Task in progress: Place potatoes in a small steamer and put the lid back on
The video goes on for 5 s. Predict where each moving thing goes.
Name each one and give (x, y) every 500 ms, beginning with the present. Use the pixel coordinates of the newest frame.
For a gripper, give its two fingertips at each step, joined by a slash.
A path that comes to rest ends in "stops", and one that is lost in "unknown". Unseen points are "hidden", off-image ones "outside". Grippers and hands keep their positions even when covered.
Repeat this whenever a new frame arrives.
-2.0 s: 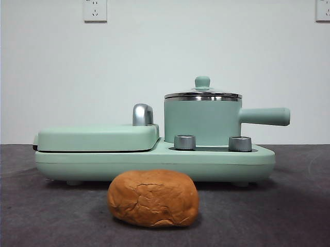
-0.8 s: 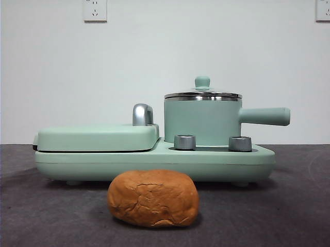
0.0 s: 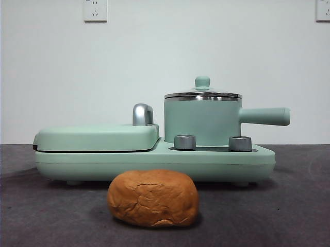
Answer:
left gripper: outside (22, 11)/(25, 6) (24, 11)/(36, 7) (50, 18)/(63, 12) (115, 31)/(134, 25) (158, 45)/(177, 39) (184, 67)/(204, 63) (197, 78)/(216, 76) (198, 82)/(217, 80) (198, 86)/(215, 84) (200, 86)/(211, 85)

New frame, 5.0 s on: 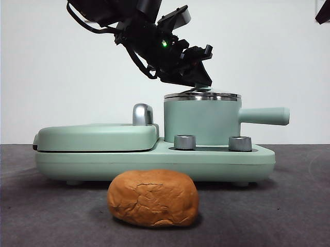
glass lid with green knob: (203, 91) (198, 76) (162, 48) (117, 25) (63, 30) (34, 23) (22, 9) stops
brown potato: (153, 198) (153, 198) (153, 198) (153, 198) (153, 198) (153, 198) (153, 197) (159, 170) (231, 63) (220, 50) (208, 77)
left gripper: (200, 86)/(211, 85) (195, 66)/(206, 64) (160, 35)/(171, 34) (114, 11)/(126, 10) (59, 13)/(73, 10) (23, 6)/(37, 3) (9, 0)/(23, 0) (9, 0)/(23, 0) outside outside outside
right gripper: (316, 19)/(320, 24) (315, 19)/(320, 24) (307, 19)/(311, 24) (280, 33)/(292, 42) (235, 67)/(246, 76) (186, 118)/(201, 118) (155, 182)/(181, 177) (157, 167)/(188, 158) (223, 54)/(260, 54) (213, 43)/(241, 43) (201, 73)/(225, 73)

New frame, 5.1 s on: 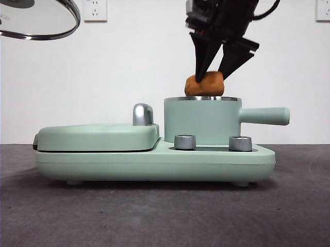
glass lid with green knob: (22, 10) (22, 10) (22, 10) (28, 5) (46, 8) (96, 30) (156, 49) (195, 59) (204, 77) (205, 89) (203, 90)
brown potato: (205, 85) (206, 107) hidden hidden hidden hidden hidden hidden hidden hidden hidden
left gripper: outside outside outside outside outside (94, 15)/(108, 13) (153, 36)/(166, 33) (192, 48)/(203, 46) (201, 68)/(212, 66) (203, 83)/(213, 81) (201, 85)/(211, 84)
right gripper: (198, 82)/(220, 81) (199, 103)/(215, 103) (195, 95)/(214, 96) (244, 31)/(266, 29) (282, 5)/(305, 6) (300, 8)/(315, 15) (313, 9)/(318, 14) (317, 7)/(322, 11) stops

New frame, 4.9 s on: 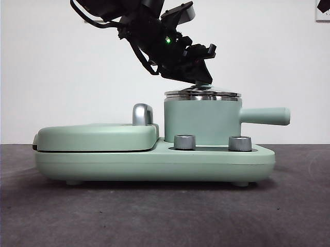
left gripper: (201, 84)/(211, 83) (201, 85)/(211, 84) (201, 86)/(211, 85) (200, 86)/(211, 85) (196, 83)/(210, 81) (164, 47)/(183, 37) (120, 41)/(141, 27) (72, 48)/(90, 36) (56, 39)/(65, 32) (51, 33)/(54, 30) (49, 29)/(52, 26)
right gripper: (318, 7)/(323, 12) (320, 9)/(325, 14) (318, 7)/(323, 12) (318, 7)/(323, 12) (319, 7)/(324, 12) (318, 11)/(323, 16) (310, 24)/(322, 29) (302, 37)/(324, 41) (306, 36)/(318, 39) (307, 34)/(313, 37) (307, 34)/(313, 37)

